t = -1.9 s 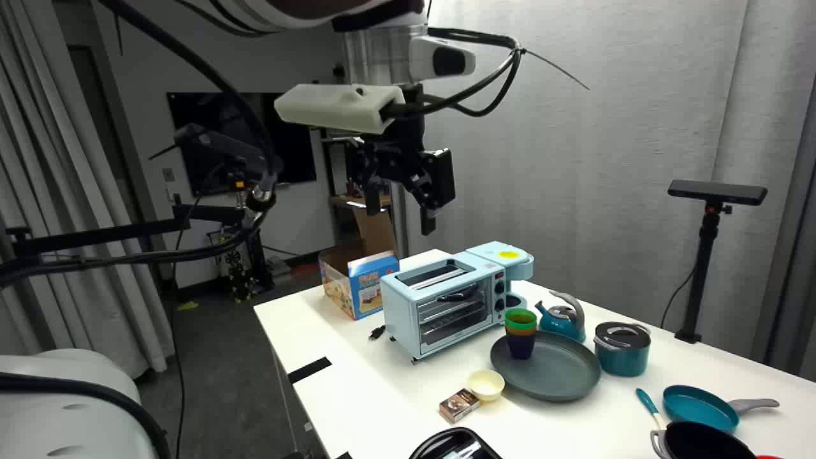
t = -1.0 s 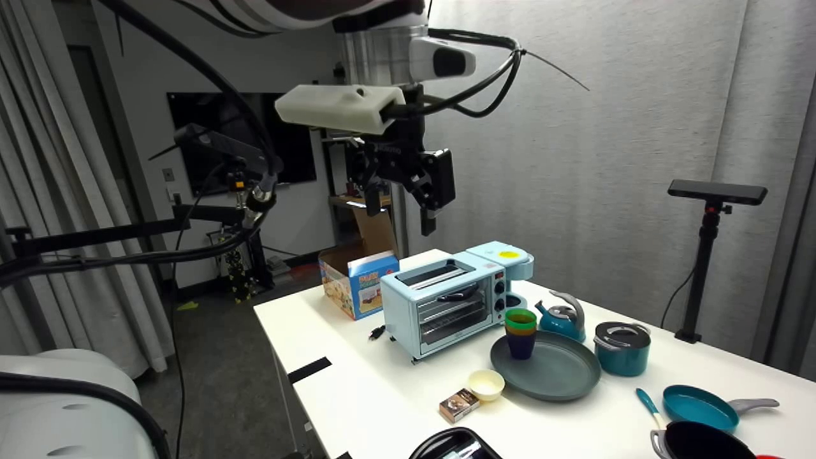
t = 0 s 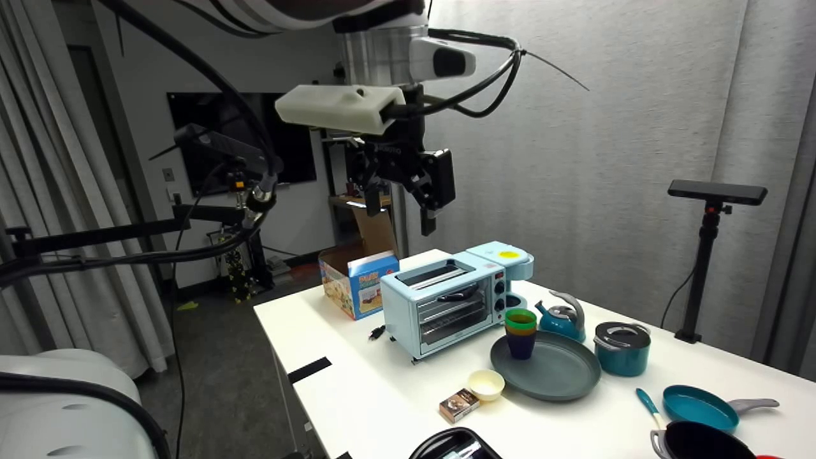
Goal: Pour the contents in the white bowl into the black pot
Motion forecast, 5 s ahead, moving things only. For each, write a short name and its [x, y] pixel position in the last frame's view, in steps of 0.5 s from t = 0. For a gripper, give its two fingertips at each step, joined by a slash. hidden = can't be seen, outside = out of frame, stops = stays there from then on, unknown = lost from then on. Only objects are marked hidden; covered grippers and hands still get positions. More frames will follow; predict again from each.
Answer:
gripper: [430, 232]/[379, 216] [430, 232]/[379, 216] [434, 229]/[383, 214] [533, 201]/[477, 189] [581, 207]/[523, 195] [580, 210]/[522, 198] [584, 261]/[522, 242] [573, 346]/[508, 316] [572, 345]/[508, 316] [573, 344]/[509, 315] [582, 361]/[516, 328]

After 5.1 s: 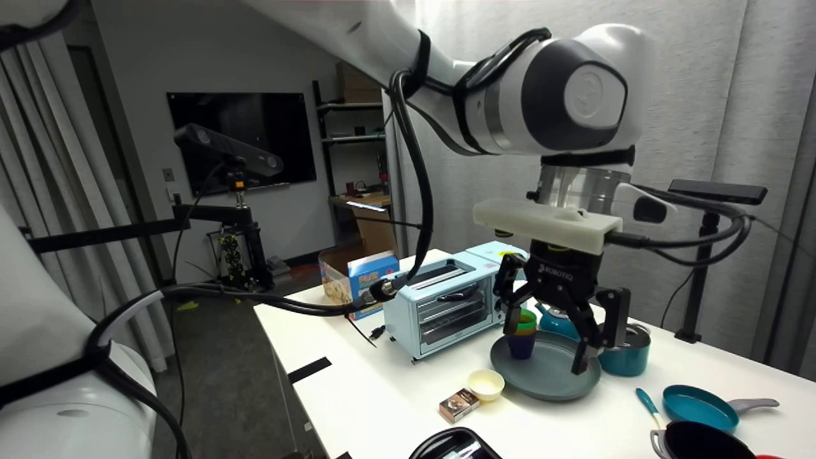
gripper: [580, 371]/[515, 337] [547, 438]/[488, 393] [497, 455]/[443, 411] outside/[414, 418] stops

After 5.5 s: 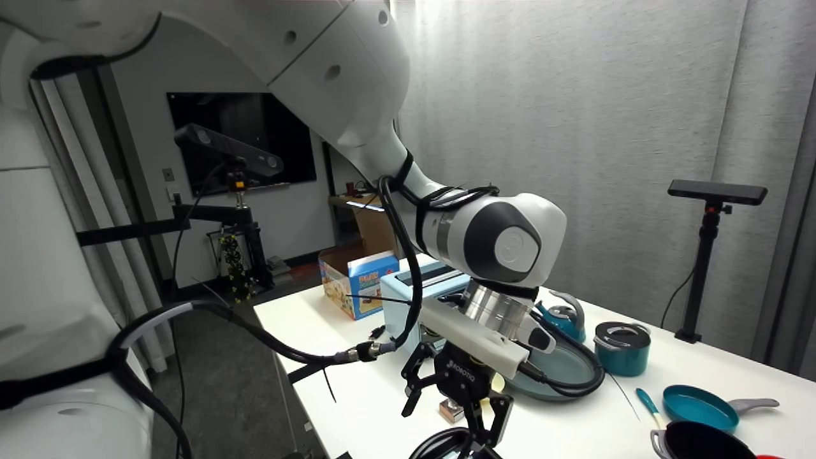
gripper: outside/[410, 420] outside/[411, 437] outside/[421, 456] outside outside outside outside outside outside outside outside/[540, 442]

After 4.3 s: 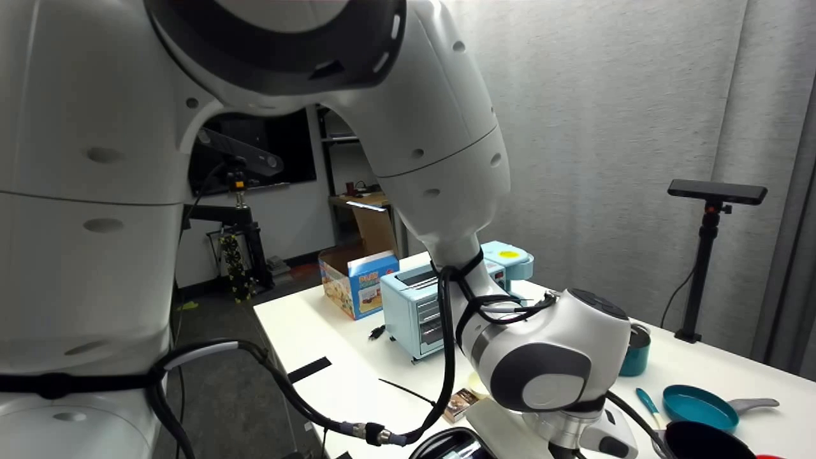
white bowl: hidden [523, 452] [567, 419] [619, 404] [663, 411] [707, 420] [724, 424] [729, 425] [727, 419] [723, 405] [716, 394]
yellow toy fries: hidden [522, 448] [567, 418] [619, 403] [662, 409] [704, 418] [718, 421] [721, 424] [717, 421] [711, 407] [703, 397]
gripper: outside outside [592, 442]/[573, 427] [647, 423]/[625, 409] [713, 425]/[686, 411] [757, 439]/[728, 426] [757, 431]/[729, 423] [765, 427]/[739, 426] [752, 418]/[730, 422] [754, 405]/[735, 413] [726, 376]/[713, 387]

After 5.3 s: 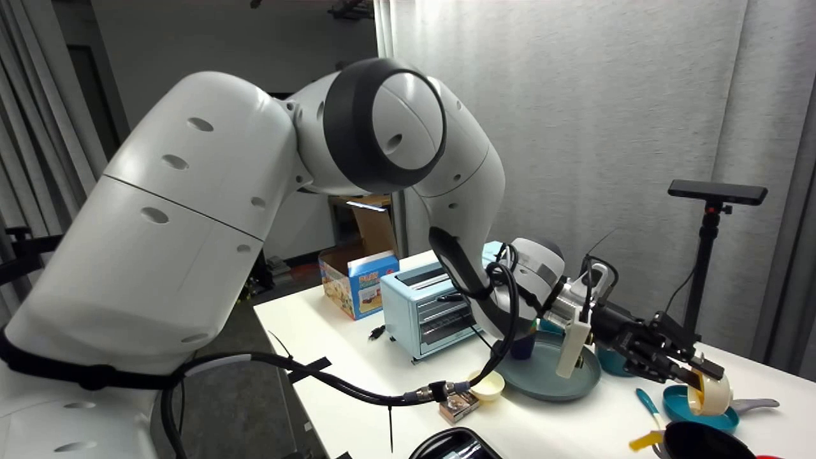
white bowl: [710, 391] [709, 390] [713, 390] [719, 384] [716, 383] [690, 401] [647, 414] [597, 415] [548, 415] [498, 418] [471, 439]
yellow toy fries: [695, 395] [694, 396] [690, 400] [662, 421] hidden hidden hidden hidden [548, 414] [500, 419] [474, 442]
gripper: [720, 373]/[709, 385] [716, 371]/[706, 384] [717, 369]/[709, 383] [723, 359]/[716, 374] [720, 358]/[713, 373] [701, 382]/[693, 393] [660, 414]/[650, 416] [620, 421]/[610, 416] [564, 427]/[554, 417] [517, 431]/[506, 417] outside/[471, 455]

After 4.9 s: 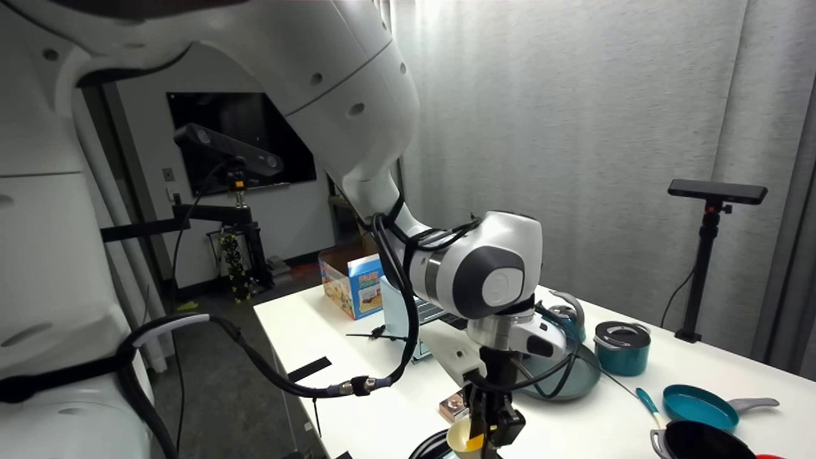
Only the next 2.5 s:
gripper: [490, 458]/[479, 443] outside/[464, 457] stops

